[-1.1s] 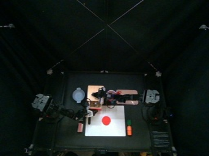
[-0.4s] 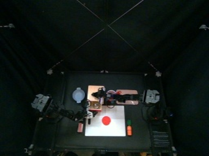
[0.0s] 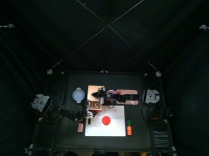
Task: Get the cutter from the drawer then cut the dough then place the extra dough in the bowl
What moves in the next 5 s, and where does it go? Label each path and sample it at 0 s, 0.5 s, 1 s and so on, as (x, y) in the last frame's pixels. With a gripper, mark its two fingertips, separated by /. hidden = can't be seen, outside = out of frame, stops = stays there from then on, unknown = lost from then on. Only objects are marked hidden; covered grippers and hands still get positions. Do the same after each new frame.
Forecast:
round metal cutter: (96, 106) (96, 106) (96, 106) (96, 106) (96, 106) (96, 106) (96, 106) (96, 106) (95, 105) (97, 105) (110, 111)
left gripper: (97, 112)/(98, 113) (99, 116)/(99, 117) (94, 114)/(94, 116) (90, 110)/(89, 115) (86, 107)/(85, 115) (86, 108)/(85, 115) (86, 108)/(85, 115) (86, 108)/(85, 115) (86, 107)/(85, 115) (86, 107)/(85, 114) (87, 103)/(86, 111)
right gripper: (91, 94)/(91, 95) (91, 94)/(91, 95) (91, 94)/(91, 95) (93, 98)/(93, 101) (94, 102)/(94, 106) (94, 102)/(94, 106) (93, 102)/(93, 106) (93, 103)/(93, 105) (94, 103)/(94, 104) (96, 103)/(96, 104) (110, 109)/(110, 110)

